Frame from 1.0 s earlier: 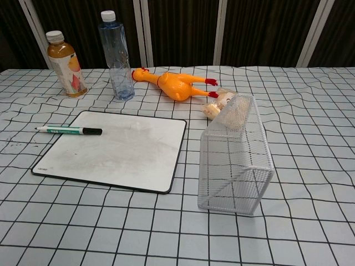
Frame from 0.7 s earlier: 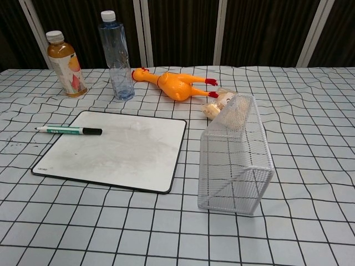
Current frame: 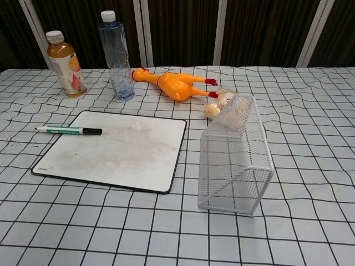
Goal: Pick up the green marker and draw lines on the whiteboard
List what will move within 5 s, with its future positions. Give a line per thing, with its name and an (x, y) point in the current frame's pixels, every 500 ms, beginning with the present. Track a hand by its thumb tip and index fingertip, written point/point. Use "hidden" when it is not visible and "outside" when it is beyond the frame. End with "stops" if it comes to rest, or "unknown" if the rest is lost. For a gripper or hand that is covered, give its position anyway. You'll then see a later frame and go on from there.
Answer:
green marker with black cap: (69, 130) (69, 130) (69, 130) (69, 130) (79, 121) (103, 99) (130, 98) (139, 110) (140, 116) (133, 119) (113, 96)
five-fingered robot hand with orange thumb: outside (3, 126)/(12, 106) (53, 129)/(57, 116) (70, 133)/(73, 123) (84, 126)/(85, 117) (105, 103)/(104, 93) (131, 103)/(132, 90) (140, 114)/(140, 103) (142, 119)/(141, 109) (135, 122)/(134, 113) (114, 99)/(113, 89)

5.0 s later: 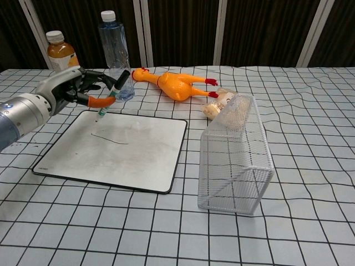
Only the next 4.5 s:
green marker with black cap: (113, 96) (140, 89) (154, 104) (160, 113) (149, 121) (125, 128) (103, 102) (92, 72) (60, 118) (49, 136)
five-fingered robot hand with orange thumb: (114, 99)/(113, 89) (141, 92)/(139, 81) (157, 107)/(155, 97) (163, 116)/(161, 106) (153, 122)/(150, 114) (129, 130)/(128, 121) (106, 106)/(105, 94) (93, 79)/(97, 64) (60, 123)/(65, 112) (49, 140)/(55, 125)

